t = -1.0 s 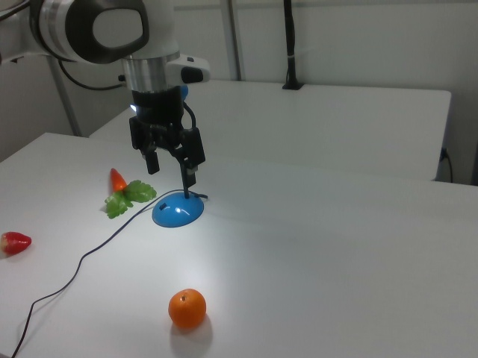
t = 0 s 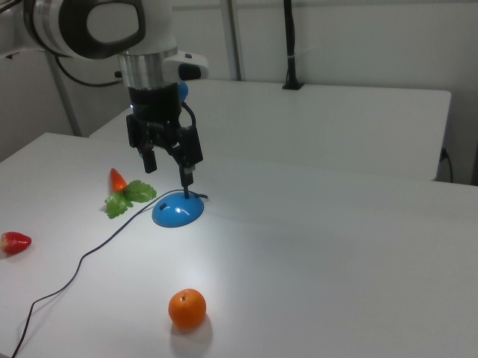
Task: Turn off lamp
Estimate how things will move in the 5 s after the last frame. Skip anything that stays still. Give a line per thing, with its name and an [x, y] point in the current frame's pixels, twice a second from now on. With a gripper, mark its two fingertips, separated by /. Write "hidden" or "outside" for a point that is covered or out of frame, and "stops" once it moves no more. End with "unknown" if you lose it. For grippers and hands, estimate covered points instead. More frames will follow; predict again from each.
gripper: [186, 185]/[153, 173] [184, 187]/[152, 174] [182, 193]/[165, 186] [174, 193]/[173, 193] [183, 208]/[183, 208] [180, 213]/[180, 213] [177, 209]/[176, 209] [175, 207]/[175, 207] [171, 207]/[171, 206] stops

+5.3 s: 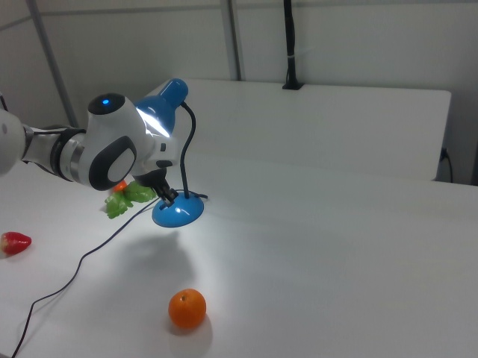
gripper: [170, 205]/[170, 205] [168, 207]/[168, 207] [153, 206]/[153, 206] [158, 206]/[158, 205] [163, 204]/[163, 204] [162, 204]/[162, 204] [158, 207]/[158, 207] [157, 208]/[157, 208] [148, 219]/[147, 218] [137, 213]/[130, 210] [146, 203]/[115, 193]

